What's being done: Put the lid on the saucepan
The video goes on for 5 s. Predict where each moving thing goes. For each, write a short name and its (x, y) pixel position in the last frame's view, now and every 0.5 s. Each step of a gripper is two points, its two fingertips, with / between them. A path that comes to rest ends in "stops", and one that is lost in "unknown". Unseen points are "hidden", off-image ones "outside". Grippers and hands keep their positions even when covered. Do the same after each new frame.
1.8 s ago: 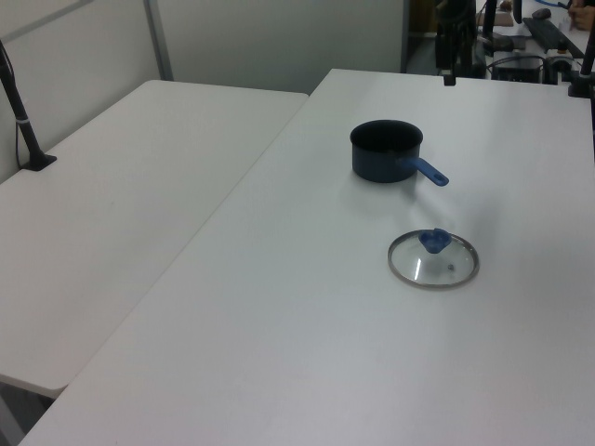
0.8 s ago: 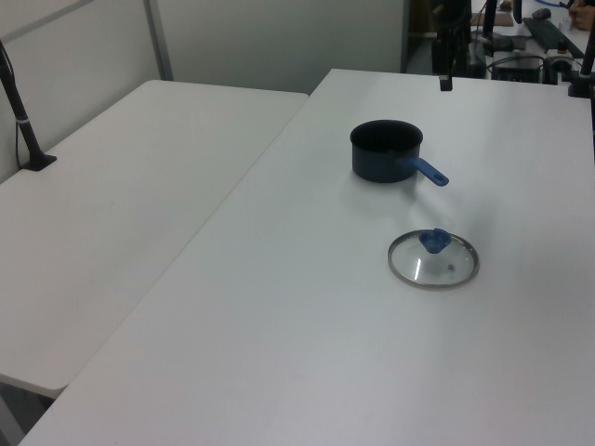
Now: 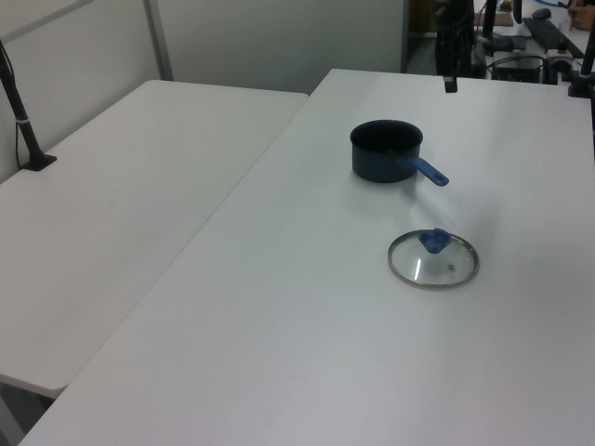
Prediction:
gripper: (466, 73)/(452, 93) (467, 72)/(452, 92) (467, 68)/(452, 87) (461, 65)/(446, 84) (434, 103)/(427, 124) (418, 160)/(421, 182) (419, 192)/(425, 217) (427, 206)/(435, 231) (433, 216)/(443, 242) (434, 228)/(444, 255) (427, 235)/(436, 260)

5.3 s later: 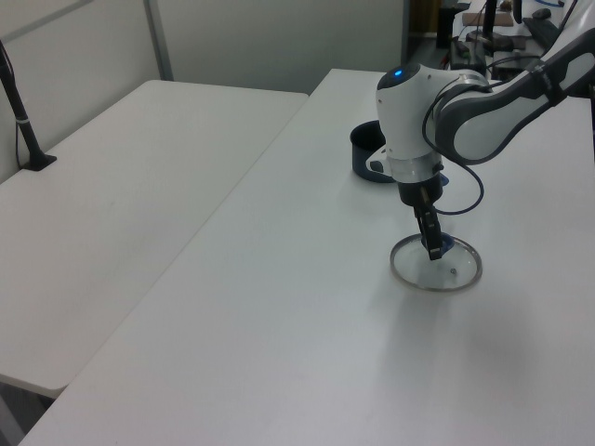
glass lid with blue knob: (436, 261) (434, 257) (431, 237) (425, 202) (412, 170) (401, 147) (392, 137) (390, 131) (390, 126) (390, 126) (390, 132)
gripper: (429, 240)/(435, 259) (428, 240)/(434, 258) (427, 220)/(432, 237) (421, 184)/(424, 200) (410, 149)/(409, 164) (402, 128)/(398, 141) (393, 121)/(387, 133) (393, 114)/(387, 126) (396, 108)/(388, 120) (395, 108)/(386, 120) (392, 114)/(383, 126)

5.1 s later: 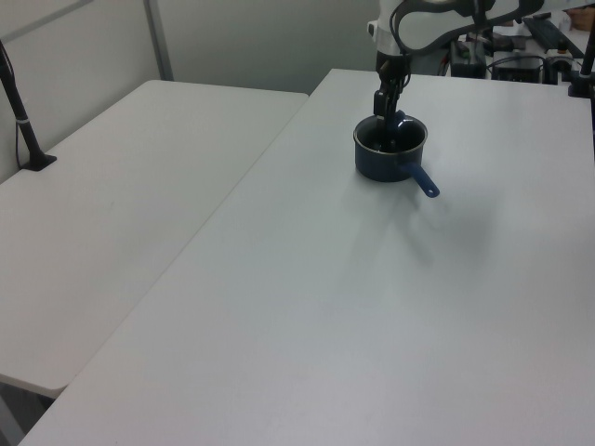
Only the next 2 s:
gripper: (390, 115)/(382, 127) (389, 117)/(380, 129) (390, 109)/(377, 127) (413, 81)/(400, 98) (450, 64)/(442, 80)

